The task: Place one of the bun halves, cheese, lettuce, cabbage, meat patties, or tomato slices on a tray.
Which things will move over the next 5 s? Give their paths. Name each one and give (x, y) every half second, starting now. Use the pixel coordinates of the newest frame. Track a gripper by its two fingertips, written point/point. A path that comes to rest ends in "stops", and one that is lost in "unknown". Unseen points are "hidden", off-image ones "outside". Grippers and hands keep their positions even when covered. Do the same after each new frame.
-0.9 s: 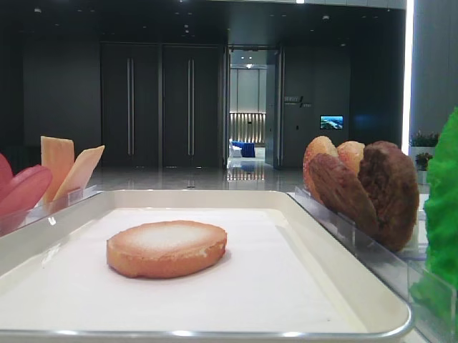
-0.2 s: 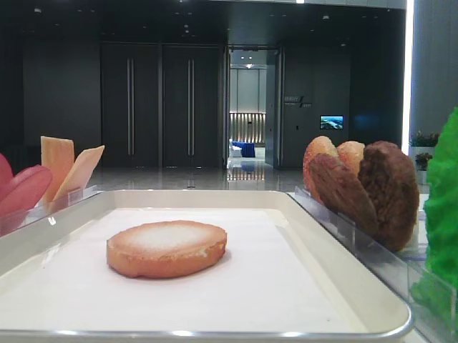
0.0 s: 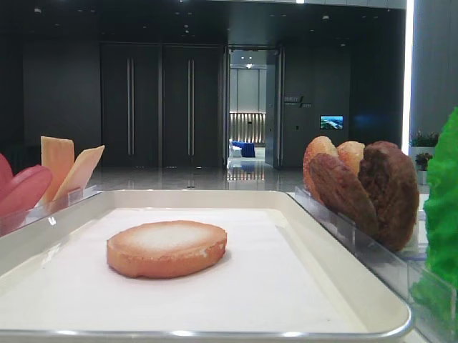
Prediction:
green lettuce leaf: (457, 211) (457, 211) (457, 211) (457, 211) (457, 211) (457, 214) (456, 190) (367, 32) (386, 34) (305, 41) (183, 49)

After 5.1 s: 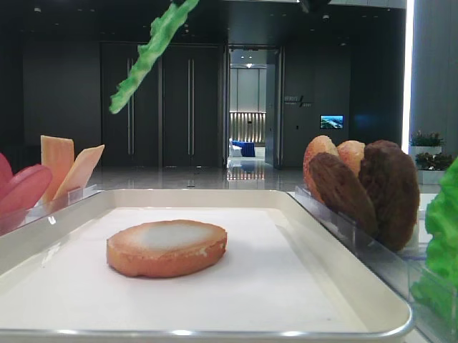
green lettuce leaf: (154, 51) (140, 146) (129, 177) (143, 199) (158, 234) stops
robot's right gripper: (172, 7)/(174, 9) (150, 114)/(152, 116) (135, 142)/(138, 143) (140, 153)/(157, 163) (188, 105)/(246, 133) (278, 60)/(333, 70) outside outside stops

